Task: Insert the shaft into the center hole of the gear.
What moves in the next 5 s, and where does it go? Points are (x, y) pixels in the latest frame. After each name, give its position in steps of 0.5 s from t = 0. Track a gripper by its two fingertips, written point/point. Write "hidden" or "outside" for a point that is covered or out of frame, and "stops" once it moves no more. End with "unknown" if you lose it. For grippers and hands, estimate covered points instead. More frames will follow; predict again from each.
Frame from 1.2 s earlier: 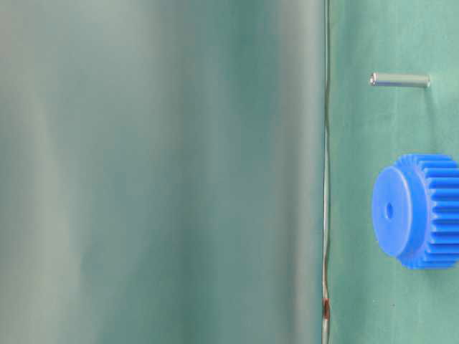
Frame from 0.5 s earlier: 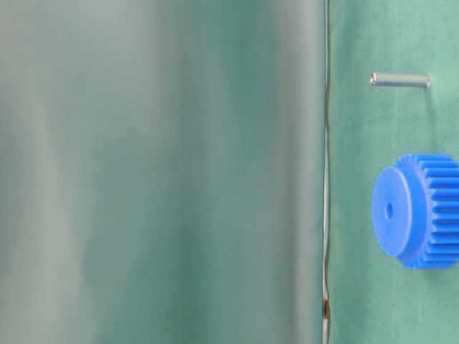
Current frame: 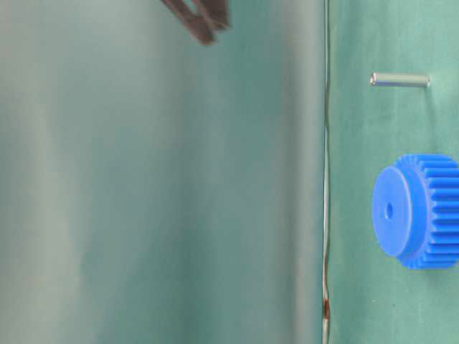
silver metal shaft: (400, 80) (400, 80) (400, 80) (400, 80) (377, 78) (356, 73) (350, 109) (349, 156) (348, 204) (353, 214) (359, 214)
black robot gripper: (225, 27)/(211, 43) (293, 49)/(274, 58) (361, 71)/(336, 74) (380, 82)/(366, 83) (353, 79)/(345, 81) (332, 74)/(323, 77) (326, 110)/(318, 113) (323, 159)/(316, 160) (321, 207)/(314, 207) (326, 217)/(319, 218) (332, 218)/(325, 218)

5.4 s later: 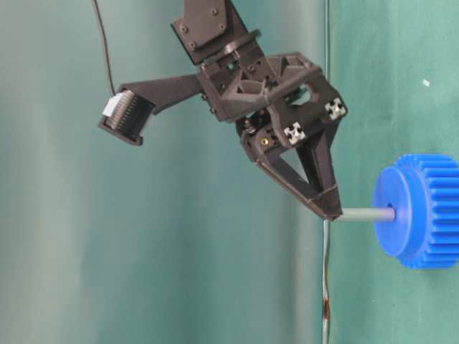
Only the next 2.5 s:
silver metal shaft: (364, 214) (370, 214) (367, 213) (365, 211) (382, 210) (412, 211)
black robot gripper: (337, 218)/(330, 219) (341, 220)/(334, 221) (339, 219)/(332, 220) (337, 214)/(330, 215) (355, 214)/(348, 214) (387, 214)/(377, 215)

